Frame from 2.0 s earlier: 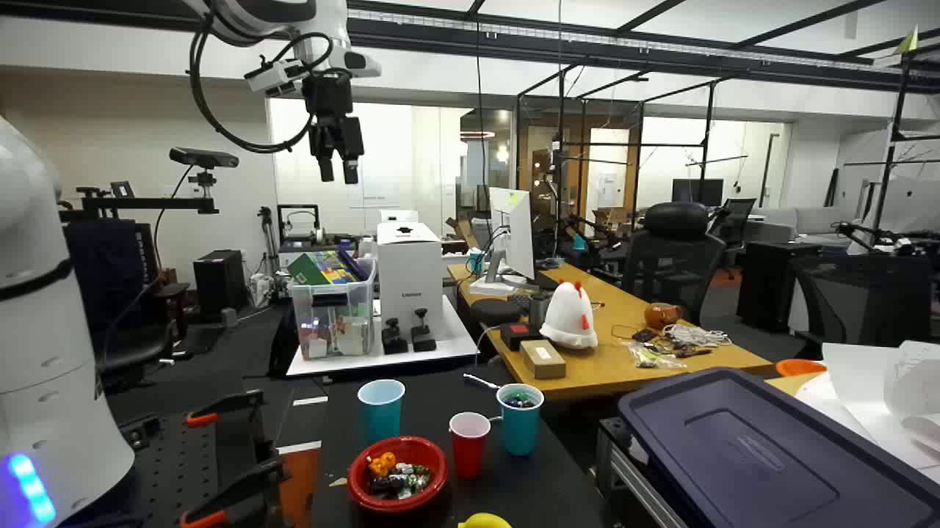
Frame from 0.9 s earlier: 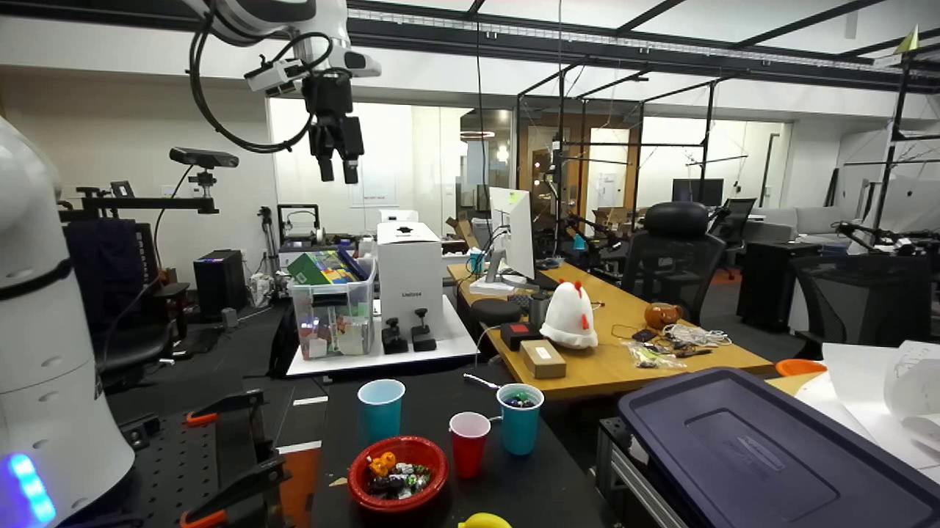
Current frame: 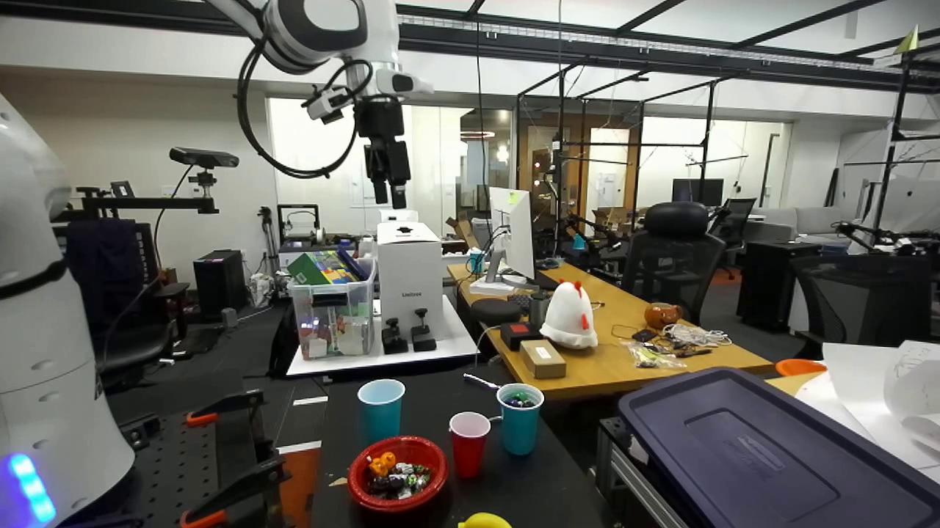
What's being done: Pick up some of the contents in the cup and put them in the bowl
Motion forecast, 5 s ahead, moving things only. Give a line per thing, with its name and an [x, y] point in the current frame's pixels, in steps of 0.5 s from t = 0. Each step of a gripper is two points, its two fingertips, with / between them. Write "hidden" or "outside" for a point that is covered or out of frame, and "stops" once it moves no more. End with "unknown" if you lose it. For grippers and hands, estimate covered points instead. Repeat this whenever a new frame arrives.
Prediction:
gripper: [402, 209]/[385, 204] [443, 231]/[429, 224] [495, 262]/[484, 251] [523, 294]/[514, 279] [523, 325]/[519, 307] [516, 356]/[519, 337] [522, 375]/[533, 356] [523, 382]/[538, 363] [520, 382]/[540, 365] [510, 392]/[533, 377] [510, 401]/[533, 387]

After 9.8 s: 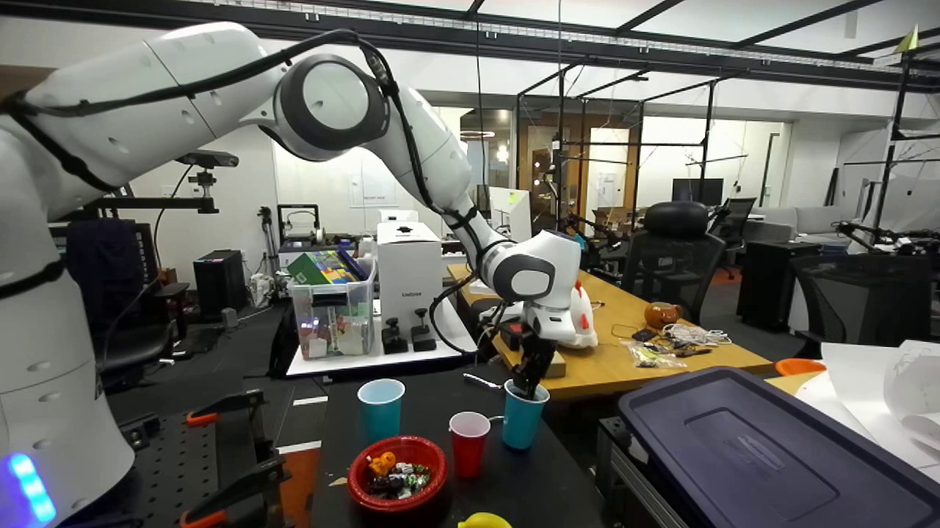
wrapped candies: [523, 402] [524, 395] [514, 377] [509, 367] [515, 344] [511, 330] [481, 348] [440, 383] [413, 403] [412, 435] [419, 475]
gripper: [524, 402]/[529, 398] [527, 394]/[530, 390] [516, 374]/[517, 370] [509, 366]/[509, 362] [517, 347]/[517, 342] [513, 323]/[512, 319] [481, 338]/[481, 333] [437, 371]/[439, 366] [404, 394]/[408, 388] [402, 397]/[406, 391] [410, 394]/[421, 378]

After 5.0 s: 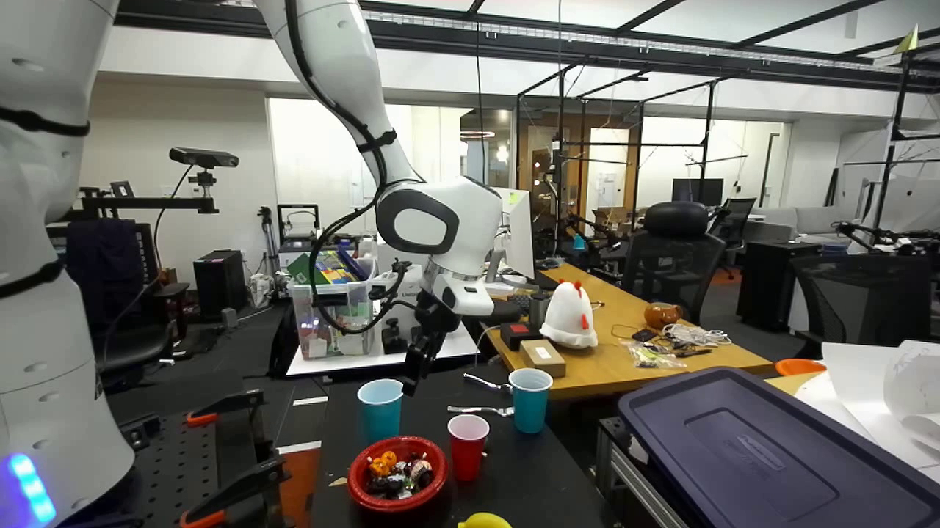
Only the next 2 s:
gripper: [410, 394]/[421, 378] [450, 337]/[460, 314] [462, 309]/[465, 289] [463, 275]/[458, 263] [460, 243]/[441, 236]

